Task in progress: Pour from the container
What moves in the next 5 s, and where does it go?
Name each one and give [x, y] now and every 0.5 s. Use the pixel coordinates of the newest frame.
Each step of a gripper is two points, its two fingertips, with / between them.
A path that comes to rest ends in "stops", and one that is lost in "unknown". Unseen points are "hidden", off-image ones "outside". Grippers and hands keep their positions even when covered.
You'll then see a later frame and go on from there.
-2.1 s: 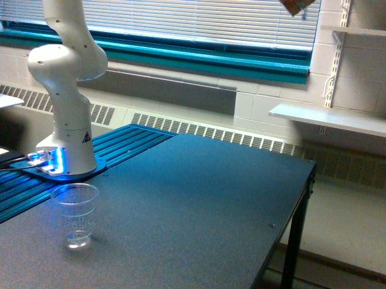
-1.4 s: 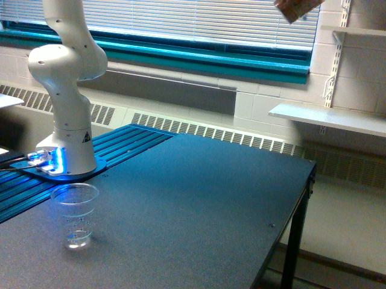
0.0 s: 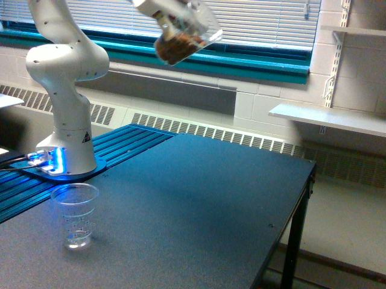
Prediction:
clear plastic cup: [191, 33] [147, 50] [105, 72] [96, 97] [80, 110] [68, 126] [72, 137] [72, 147] [73, 156] [73, 161] [72, 167]
brown almonds: [177, 47] [134, 63] [103, 81] [92, 105] [78, 116] [67, 128] [70, 139] [69, 147] [70, 154] [71, 160] [70, 166]
gripper: [182, 43]/[184, 44] [139, 61]/[142, 62] [98, 82]/[102, 83] [87, 107]/[91, 107] [77, 116]/[81, 116] [64, 128]/[68, 128] [69, 138]/[73, 138] [66, 145]/[70, 146] [68, 152]/[72, 152] [66, 157]/[70, 157] [65, 162]/[69, 162]

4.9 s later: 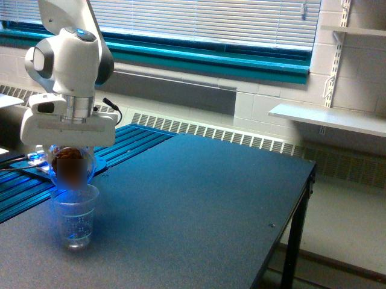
clear plastic cup: [72, 166] [74, 170] [79, 172] [81, 172] [78, 172] [75, 171] stops
brown almonds: [70, 165] [71, 172] [76, 179] [78, 187] [75, 189] [73, 190] [71, 191] [70, 192] [70, 194] [71, 197] [73, 206]
gripper: [65, 161]/[69, 161] [67, 165]/[70, 165] [72, 166]/[75, 166] [74, 167]/[77, 167] [72, 167]/[76, 167] [66, 166]/[70, 166] [65, 164]/[69, 164] stops

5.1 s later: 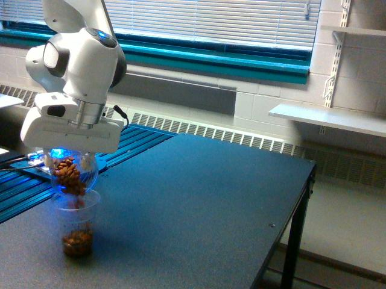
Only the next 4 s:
clear plastic cup: [74, 171] [76, 171] [74, 171] [73, 171] [71, 171] [71, 171] [67, 173] stops
brown almonds: [73, 208] [75, 215] [74, 221] [74, 226] [75, 231] [76, 234] [76, 236] stops
gripper: [63, 165]/[67, 165] [65, 164]/[69, 165] [64, 165]/[68, 165] [62, 165]/[65, 165] [60, 165]/[64, 165] [60, 164]/[63, 164] [54, 166]/[58, 167] stops

